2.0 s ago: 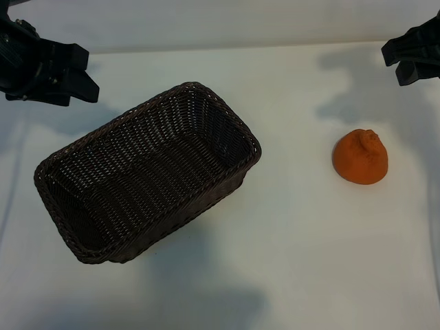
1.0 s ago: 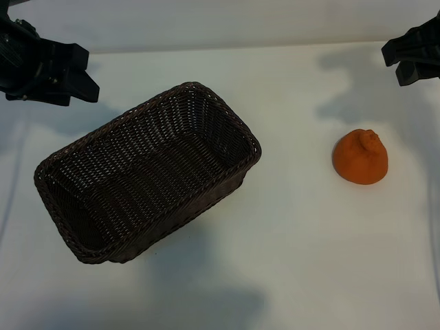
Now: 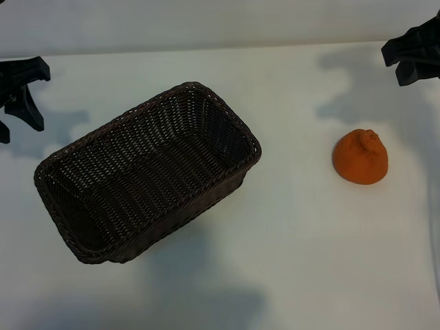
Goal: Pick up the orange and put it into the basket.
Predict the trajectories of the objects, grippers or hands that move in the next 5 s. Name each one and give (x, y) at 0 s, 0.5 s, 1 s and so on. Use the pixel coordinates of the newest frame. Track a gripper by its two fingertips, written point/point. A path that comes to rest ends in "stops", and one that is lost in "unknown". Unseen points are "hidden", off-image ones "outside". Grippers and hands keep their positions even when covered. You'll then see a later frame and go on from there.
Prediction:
dark brown wicker basket: (147, 173) (147, 173) (147, 173) (147, 173) (147, 173) (147, 173) (152, 173) (161, 172) (160, 149) (155, 122) (148, 146)
robot's left gripper: (3, 135)/(37, 124) (5, 167)/(39, 154) (20, 188)/(51, 175) (20, 188)/(52, 175) (21, 191)/(52, 178) (39, 213)/(67, 198) (68, 214)/(87, 202) (76, 213)/(83, 207) (68, 177)/(76, 172) (54, 142)/(63, 137) (52, 145)/(61, 144)

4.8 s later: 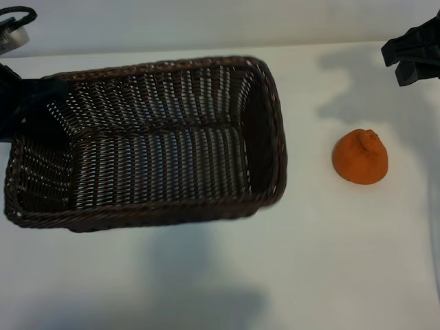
dark brown wicker basket: (148, 144) (148, 149) (194, 134) (223, 128) (230, 133) (237, 139) (243, 144) (246, 146) stops
robot's left gripper: (52, 145)/(61, 143) (55, 144)/(63, 143) (87, 130)/(96, 128) (130, 118)/(139, 116) (143, 126)/(151, 124) (159, 134)/(167, 133) (164, 141)/(171, 140) (166, 143)/(173, 141) (156, 148)/(186, 142) (147, 151)/(177, 146) (114, 116)/(148, 113)

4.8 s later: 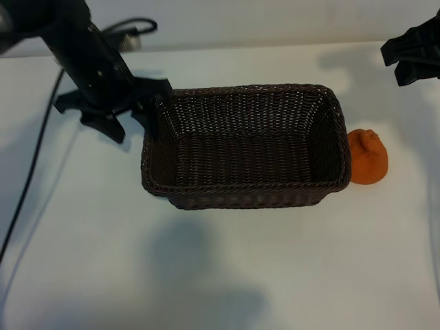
robot's left gripper: (125, 140)/(158, 136) (102, 99)/(138, 95) (102, 95)/(137, 91) (94, 109)/(131, 106) (79, 125)/(116, 126) (79, 125)/(115, 127) (79, 125)/(115, 127) (79, 124)/(115, 127) (76, 124)/(113, 127) stops
robot's right gripper: (401, 78)/(435, 72) (401, 78)/(434, 72) (400, 78)/(434, 72) (400, 78)/(434, 72) (400, 78)/(434, 72) (398, 74)/(432, 67) (387, 97)/(417, 89) (377, 116)/(405, 108) (368, 133)/(395, 126) (360, 149)/(385, 142) (364, 153)/(374, 150)

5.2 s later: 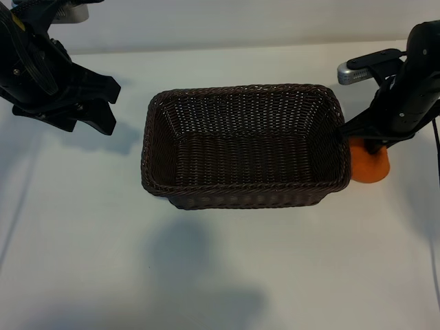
orange: (362, 155) (395, 128) (416, 107) (419, 100) (388, 101) (295, 106) (251, 111) (251, 121) (252, 148) (252, 155) (252, 156)
robot's right gripper: (369, 150)/(374, 149) (406, 123)/(411, 122) (427, 100)/(432, 98) (432, 86)/(438, 84) (412, 90)/(417, 89) (285, 102)/(290, 99) (255, 102)/(260, 99) (252, 115)/(256, 112) (250, 146)/(254, 144) (241, 151)/(261, 137) (248, 137)/(271, 121)

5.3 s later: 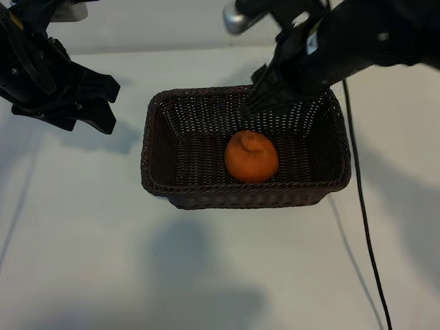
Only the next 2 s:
robot's right gripper: (257, 102)/(283, 84) (285, 102)/(312, 85) (419, 86)/outside (437, 92)/outside (424, 95)/outside

